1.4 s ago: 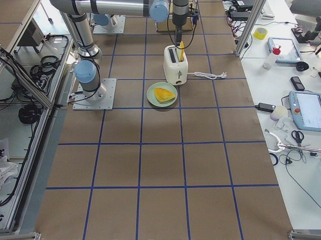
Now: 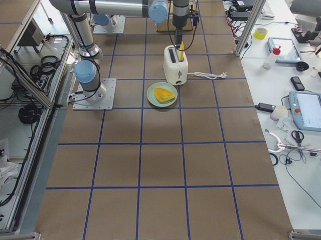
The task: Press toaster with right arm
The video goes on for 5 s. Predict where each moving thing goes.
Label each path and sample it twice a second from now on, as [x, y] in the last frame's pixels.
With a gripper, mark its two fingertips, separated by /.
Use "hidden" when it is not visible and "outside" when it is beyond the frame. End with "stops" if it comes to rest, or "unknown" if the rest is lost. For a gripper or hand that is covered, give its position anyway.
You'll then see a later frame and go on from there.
black robot gripper: [178, 47]/[179, 47] [178, 48]/[179, 48] [177, 48]/[178, 48] [177, 48]/[178, 48] [179, 51]/[180, 51] [180, 59]/[181, 59] [180, 66]/[181, 66] [180, 71]/[181, 71] [179, 76]/[181, 76] [179, 78]/[181, 78] [179, 79]/[181, 79]

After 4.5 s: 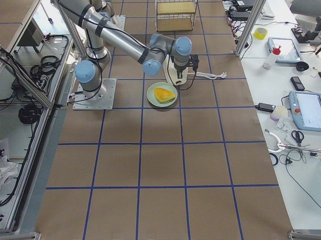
black robot gripper: [179, 78]/[181, 78] [179, 79]/[181, 79] [179, 80]/[181, 80] [180, 81]/[181, 81] [180, 81]/[181, 81] [180, 81]/[181, 81] [180, 78]/[182, 78] [181, 75]/[182, 75] [180, 68]/[182, 68] [179, 57]/[180, 57] [177, 48]/[178, 48]

